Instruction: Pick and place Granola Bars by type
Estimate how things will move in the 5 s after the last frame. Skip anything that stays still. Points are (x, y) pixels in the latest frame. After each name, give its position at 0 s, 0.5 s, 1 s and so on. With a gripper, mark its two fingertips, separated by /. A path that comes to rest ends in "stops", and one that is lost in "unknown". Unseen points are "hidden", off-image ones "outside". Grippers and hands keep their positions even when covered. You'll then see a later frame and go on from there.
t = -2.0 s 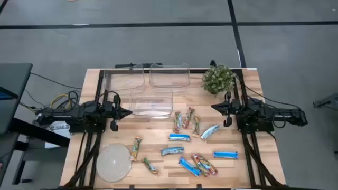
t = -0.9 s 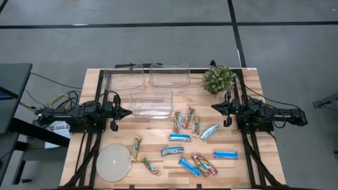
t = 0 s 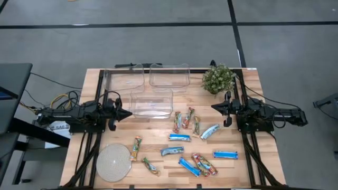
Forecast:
robot's left gripper: (132, 114)/(132, 114) (132, 113)/(132, 113) (133, 111)/(133, 111) (132, 111)/(132, 111) (142, 119)/(142, 119) (143, 122)/(143, 122) (135, 133)/(135, 133) (133, 141)/(135, 143) (133, 146)/(138, 149) (136, 147)/(140, 151) (135, 146)/(139, 149)

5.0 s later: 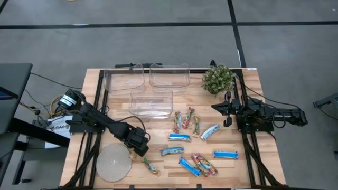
green and orange granola bar: (136, 148) (136, 147) (146, 145) (158, 132) (170, 119) (172, 103) (155, 99) (145, 99) (143, 102) (143, 104) (144, 105)
robot's left gripper: (135, 146)/(139, 149) (137, 147)/(138, 147) (149, 145)/(150, 146) (166, 136)/(167, 136) (175, 122)/(176, 122) (173, 105)/(173, 106) (155, 96)/(155, 96) (145, 97)/(146, 97) (142, 100)/(143, 100) (141, 103)/(142, 103) (141, 102)/(143, 103)

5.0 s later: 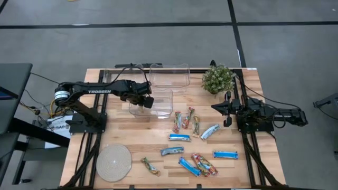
robot's left gripper: (141, 102)/(143, 103) (140, 102)/(143, 103) (149, 102)/(151, 103) (157, 110)/(158, 113) (151, 136)/(149, 139) (142, 153)/(138, 157) (144, 162)/(139, 166) (150, 163)/(145, 168) stops

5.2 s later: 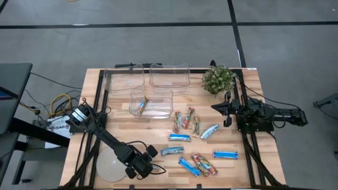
green and yellow granola bar: (151, 166) (155, 164) (161, 157) (166, 136) (164, 116) (164, 102) (156, 97) (148, 92) (145, 91) hidden hidden
robot's left gripper: (150, 163)/(147, 166) (153, 166)/(152, 168) (161, 155)/(161, 157) (162, 135)/(162, 137) (161, 116)/(161, 118) (161, 104)/(161, 106) (153, 96)/(154, 97) (148, 95)/(149, 96) (146, 93)/(147, 94) (146, 99)/(147, 100) (149, 104)/(150, 105)

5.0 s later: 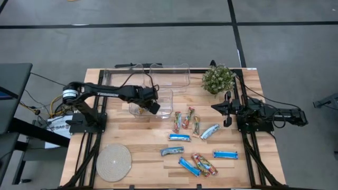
robot's left gripper: (149, 104)/(150, 105) (150, 105)/(151, 105) (150, 105)/(151, 106) (150, 105)/(152, 107) (149, 105)/(153, 107) (155, 101)/(158, 104) (162, 95)/(165, 99) (163, 102)/(164, 107) (162, 125)/(162, 131) (166, 141)/(165, 147) (172, 143)/(171, 149)

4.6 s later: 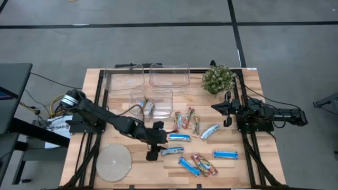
light blue granola bar: (172, 151) (172, 151) (172, 151) (172, 151) (172, 151) (172, 152) (172, 152) (175, 152) (187, 146) (204, 128) (206, 123)
robot's left gripper: (168, 142)/(167, 148) (174, 144)/(173, 150) (176, 147)/(176, 153) (174, 147)/(174, 153) (173, 149)/(173, 154) (172, 148)/(172, 154) (172, 151)/(172, 153) (175, 153)/(175, 155) (188, 147)/(189, 149) (204, 129)/(204, 131) (206, 124)/(207, 126)

